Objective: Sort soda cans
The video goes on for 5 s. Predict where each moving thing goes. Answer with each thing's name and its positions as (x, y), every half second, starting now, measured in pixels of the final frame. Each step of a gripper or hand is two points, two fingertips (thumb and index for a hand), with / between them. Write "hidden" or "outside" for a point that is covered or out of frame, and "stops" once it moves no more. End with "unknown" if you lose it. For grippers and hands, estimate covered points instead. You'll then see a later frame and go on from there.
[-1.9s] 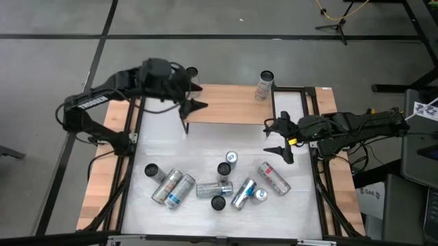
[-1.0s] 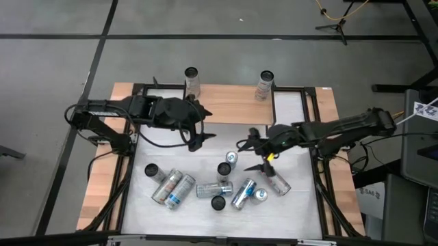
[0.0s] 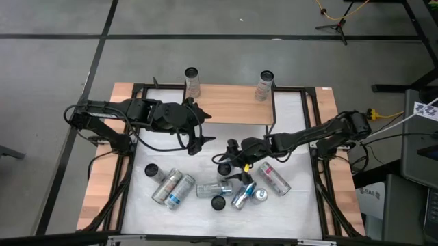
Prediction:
silver can with black lid: (223, 173) (223, 173) (223, 173) (224, 173) (224, 174) (233, 167) (239, 154) (242, 136) (236, 115) (227, 108) (223, 107)
human hand: outside outside outside outside outside outside outside (90, 38)/(86, 43) (187, 34)/(182, 40) (304, 36)/(298, 42) (346, 55)/(338, 60)
robot's left gripper: (212, 117)/(215, 137) (211, 117)/(216, 137) (211, 118)/(216, 137) (211, 118)/(216, 137) (211, 118)/(216, 137) (211, 118)/(216, 137) (211, 117)/(216, 137) (211, 113)/(216, 132) (210, 103)/(216, 122) (209, 99)/(216, 117) (208, 97)/(216, 114)
robot's right gripper: (225, 178)/(220, 162) (224, 179)/(218, 163) (224, 180)/(218, 164) (224, 179)/(218, 164) (224, 177)/(220, 165) (233, 171)/(229, 158) (240, 156)/(237, 141) (239, 136)/(239, 122) (234, 117)/(235, 104) (221, 108)/(223, 96) (217, 107)/(218, 96)

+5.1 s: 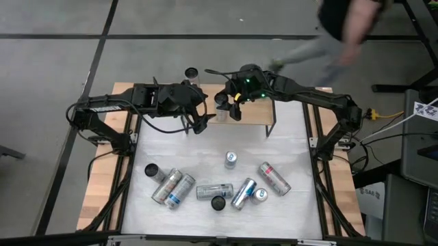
human hand: (355, 59)/(346, 64) outside (407, 20)/(411, 27) outside outside outside outside outside outside outside outside
robot's left gripper: (208, 97)/(216, 114) (208, 97)/(216, 114) (208, 97)/(216, 114) (209, 96)/(216, 113) (213, 88)/(220, 107) (221, 86)/(228, 105) (225, 84)/(232, 101) (220, 87)/(229, 103) (220, 88)/(229, 103) (222, 91)/(229, 104) (223, 92)/(228, 103)
robot's right gripper: (217, 107)/(219, 96) (218, 106)/(219, 95) (218, 108)/(220, 93) (218, 106)/(221, 90) (223, 102)/(227, 85) (241, 102)/(244, 84) (256, 105)/(259, 87) stops

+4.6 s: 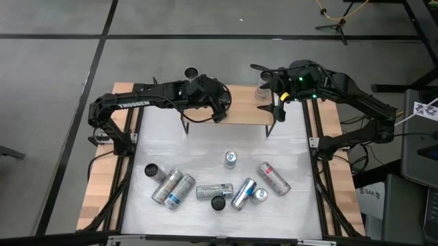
silver can with black lid: (223, 105) (223, 105) (220, 103) (207, 100) (194, 99) (193, 98) (192, 95) stops
robot's left gripper: (223, 92)/(229, 103) (223, 92)/(228, 103) (220, 90)/(226, 100) (205, 85)/(211, 96) (190, 83)/(197, 94) (193, 86)/(200, 95) (191, 83)/(198, 92) stops

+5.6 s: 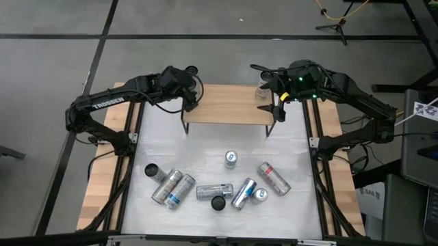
robot's left gripper: (188, 80)/(197, 93) (187, 79)/(196, 92) (185, 76)/(195, 89) (181, 77)/(191, 90) (193, 109)/(198, 122) (202, 133)/(205, 147) (206, 147)/(209, 162) (207, 142)/(211, 157) (186, 144)/(193, 156) (150, 149)/(162, 158) (146, 157)/(159, 166)
robot's right gripper: (257, 107)/(260, 89) (257, 107)/(260, 89) (257, 107)/(260, 89) (257, 107)/(260, 89) (257, 107)/(260, 89) (259, 110)/(262, 92) (259, 116)/(260, 98) (260, 119)/(259, 101) (260, 121)/(258, 103) stops

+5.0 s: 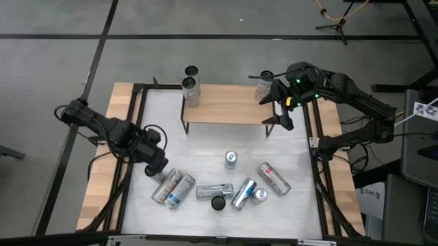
silver can with black lid: (156, 174) hidden hidden hidden hidden hidden hidden hidden (190, 142) (203, 127) (216, 111)
robot's left gripper: (146, 157)/(159, 166) (146, 165)/(159, 175) (146, 166)/(158, 177) (148, 167)/(159, 178) (150, 166)/(162, 176) (152, 168)/(161, 175) (152, 161)/(161, 169) (166, 149)/(174, 157) (186, 130)/(193, 139) (204, 111)/(210, 120) (213, 97)/(218, 106)
robot's right gripper: (262, 122)/(260, 105) (262, 122)/(260, 105) (262, 122)/(260, 105) (262, 122)/(260, 105) (262, 122)/(260, 105) (262, 122)/(260, 105) (262, 122)/(260, 105) (262, 122)/(260, 105) (262, 122)/(260, 105) (262, 122)/(260, 105) (250, 117)/(248, 99)

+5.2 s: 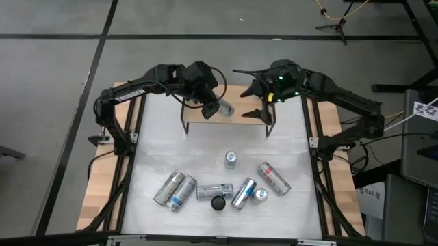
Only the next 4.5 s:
silver can with black lid: (221, 105) (207, 107) (199, 107) stops
robot's left gripper: (212, 95)/(218, 105) (199, 98)/(205, 107) (191, 99)/(197, 108) (188, 98)/(194, 108) (187, 97)/(194, 108) (191, 96)/(199, 107) (200, 90)/(208, 100) (203, 85)/(210, 96) (192, 71)/(199, 84) (176, 68)/(183, 81)
robot's right gripper: (241, 115)/(240, 97) (230, 118)/(229, 101) (227, 117)/(227, 100) (227, 117)/(227, 100) (227, 117)/(227, 100) (227, 117)/(227, 100) (227, 117)/(227, 100) (223, 113)/(223, 95) (214, 104)/(214, 86) (197, 104)/(199, 86)

